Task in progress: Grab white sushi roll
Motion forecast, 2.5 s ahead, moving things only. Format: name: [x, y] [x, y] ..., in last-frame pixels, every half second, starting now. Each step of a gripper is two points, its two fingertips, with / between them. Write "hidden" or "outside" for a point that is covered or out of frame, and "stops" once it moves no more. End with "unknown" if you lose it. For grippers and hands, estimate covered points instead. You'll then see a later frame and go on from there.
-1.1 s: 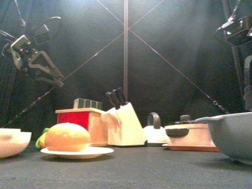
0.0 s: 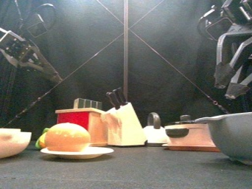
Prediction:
right gripper: [219, 87]/[230, 98] [228, 93]/[236, 98] [228, 111]/[232, 112] [229, 123]/[233, 124] [230, 128]/[235, 128] [231, 132]/[236, 133]

